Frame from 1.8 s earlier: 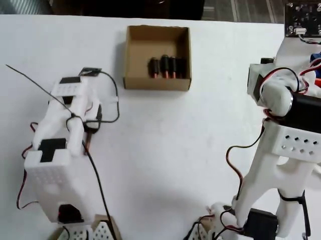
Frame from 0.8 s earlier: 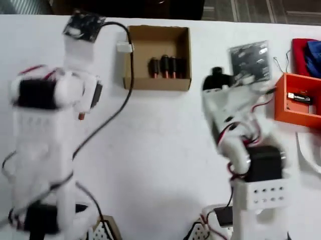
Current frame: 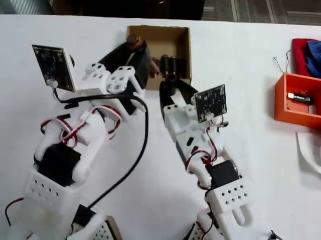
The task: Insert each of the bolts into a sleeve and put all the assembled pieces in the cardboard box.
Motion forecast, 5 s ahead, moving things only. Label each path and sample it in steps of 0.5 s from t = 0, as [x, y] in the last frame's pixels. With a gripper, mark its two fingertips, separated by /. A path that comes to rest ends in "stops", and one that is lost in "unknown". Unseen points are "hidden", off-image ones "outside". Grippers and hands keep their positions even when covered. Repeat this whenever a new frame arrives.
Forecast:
copper-colored bolt: [143, 56] [160, 58] [169, 56] [168, 48] [167, 55] [167, 60] [167, 65] [168, 70] [169, 72] [178, 68] [177, 22]
black sleeve: [171, 85] [171, 86] [171, 86] [171, 86] [171, 87] [171, 87] [171, 87] [172, 86] [171, 83] [178, 71] [177, 24]
left gripper: [130, 43]/[143, 43] [150, 44]/[161, 47] [159, 43]/[171, 45] [156, 35]/[170, 37] [157, 42]/[170, 45] [157, 48]/[170, 51] [158, 55]/[171, 58] [158, 60]/[173, 64] [151, 58]/[169, 62] [97, 39]/[116, 41] [58, 96]/[78, 94]
right gripper: [165, 83]/[176, 80] [165, 85]/[177, 81] [165, 86]/[177, 82] [165, 86]/[177, 82] [165, 86]/[177, 83] [165, 86]/[177, 83] [165, 86]/[177, 83] [166, 85]/[178, 83] [165, 83]/[177, 80] [171, 69]/[184, 66] [170, 21]/[183, 18]

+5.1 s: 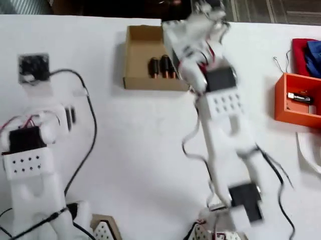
copper-colored bolt: [176, 11] hidden hidden hidden hidden hidden hidden hidden hidden hidden [143, 67]
black sleeve: [176, 13] hidden hidden hidden hidden hidden hidden [142, 64] stops
left gripper: [53, 111]/[72, 109] [67, 145]/[84, 144] [70, 148]/[87, 147] [71, 149]/[88, 148] [71, 149]/[88, 148] [71, 149]/[88, 148] [71, 149]/[88, 148] [71, 149]/[88, 148] [65, 147]/[83, 145] [54, 142]/[74, 140] [44, 137]/[65, 135]
right gripper: [169, 10]/[182, 7] [156, 20]/[167, 18] [147, 35]/[157, 33] [141, 44]/[150, 43] [137, 50]/[147, 49] [136, 55]/[146, 53] [137, 58]/[147, 56] [138, 61]/[148, 59] [150, 52]/[161, 50] [168, 34]/[181, 32] [186, 17]/[202, 14]

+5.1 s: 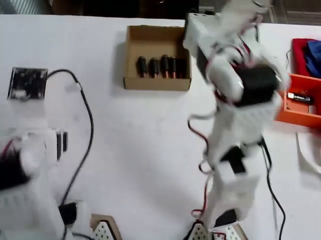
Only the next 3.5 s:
left gripper: [42, 136]/[63, 134] [53, 144]/[72, 142] [63, 151]/[80, 150] [70, 158]/[85, 157] [73, 164]/[86, 163] [97, 162]/[108, 164] stops
right gripper: [190, 13]/[206, 10] [190, 76]/[204, 73] [191, 138]/[201, 135] [191, 165]/[201, 162] [192, 168]/[201, 166] stops

